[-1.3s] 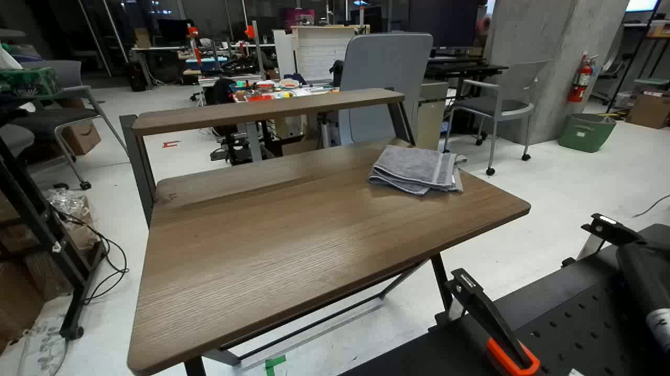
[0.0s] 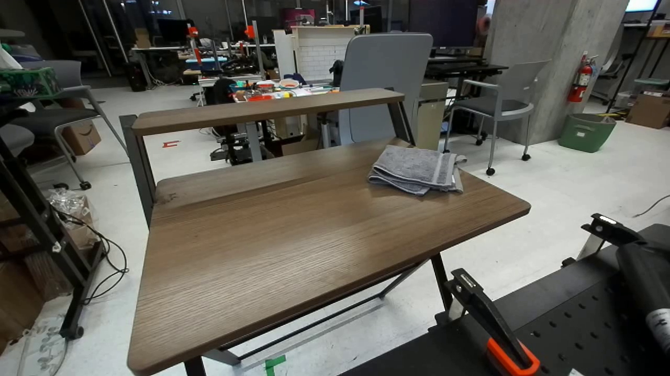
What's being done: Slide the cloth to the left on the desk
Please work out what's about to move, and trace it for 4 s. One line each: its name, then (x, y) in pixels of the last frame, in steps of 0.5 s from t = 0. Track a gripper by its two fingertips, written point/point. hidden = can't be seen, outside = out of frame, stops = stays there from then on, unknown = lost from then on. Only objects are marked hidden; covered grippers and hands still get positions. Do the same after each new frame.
folded gray cloth: (417, 170) (417, 170) (417, 170) (417, 170) (417, 170) (416, 171) (407, 179) (388, 195) (368, 213)
gripper: outside (559, 36)/(493, 43) (509, 101)/(457, 103) (468, 135)/(425, 134) (452, 158)/(412, 156) (445, 171)/(407, 168) (435, 182)/(395, 181) (412, 198)/(369, 202) (395, 217)/(348, 224)

